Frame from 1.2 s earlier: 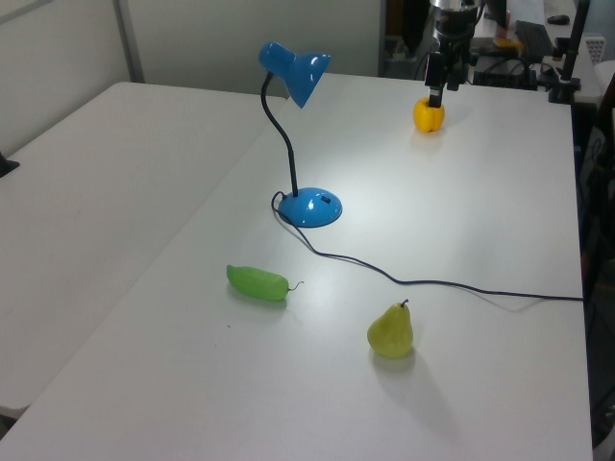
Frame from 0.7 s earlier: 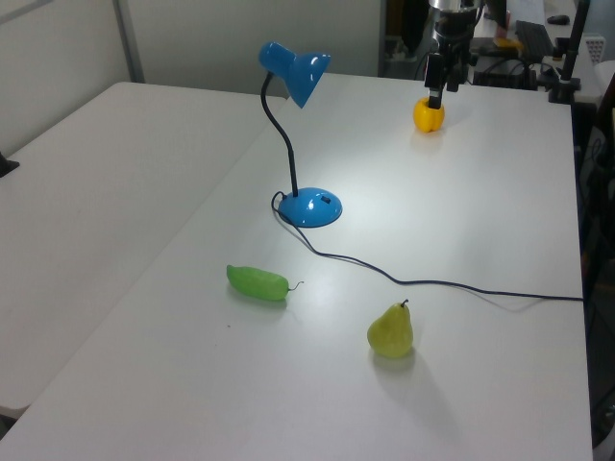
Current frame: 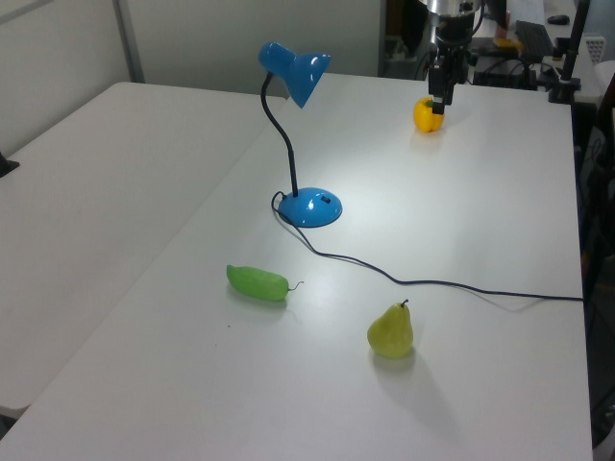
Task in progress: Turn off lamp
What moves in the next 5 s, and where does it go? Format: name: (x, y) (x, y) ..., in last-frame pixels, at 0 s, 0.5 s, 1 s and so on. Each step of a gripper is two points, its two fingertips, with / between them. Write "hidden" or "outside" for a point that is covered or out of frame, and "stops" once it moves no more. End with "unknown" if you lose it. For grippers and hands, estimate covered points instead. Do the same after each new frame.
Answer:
gripper: (446, 103)/(438, 113) (442, 110)/(442, 110) (411, 121)/(411, 121) (370, 135)/(370, 135) (344, 157)/(344, 157) (332, 176)/(332, 176) (331, 187)/(331, 187) (331, 196)/(331, 197) (331, 199)/(331, 199) stops

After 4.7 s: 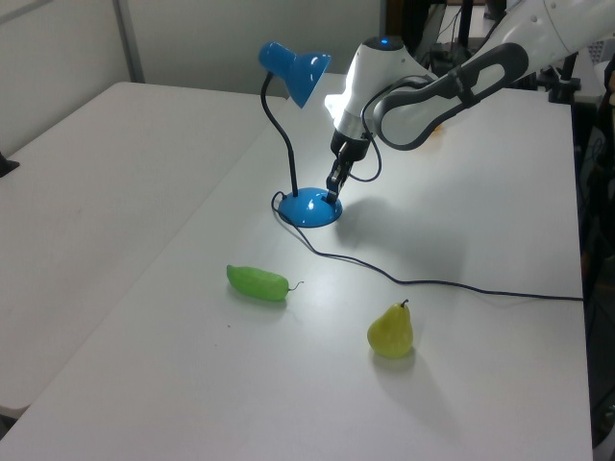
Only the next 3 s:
gripper: (332, 201)/(332, 201) (332, 202)/(332, 203) (332, 199)/(331, 200) (337, 186)/(337, 186) (349, 174)/(349, 175) (376, 150)/(375, 150) (400, 127)/(393, 134)

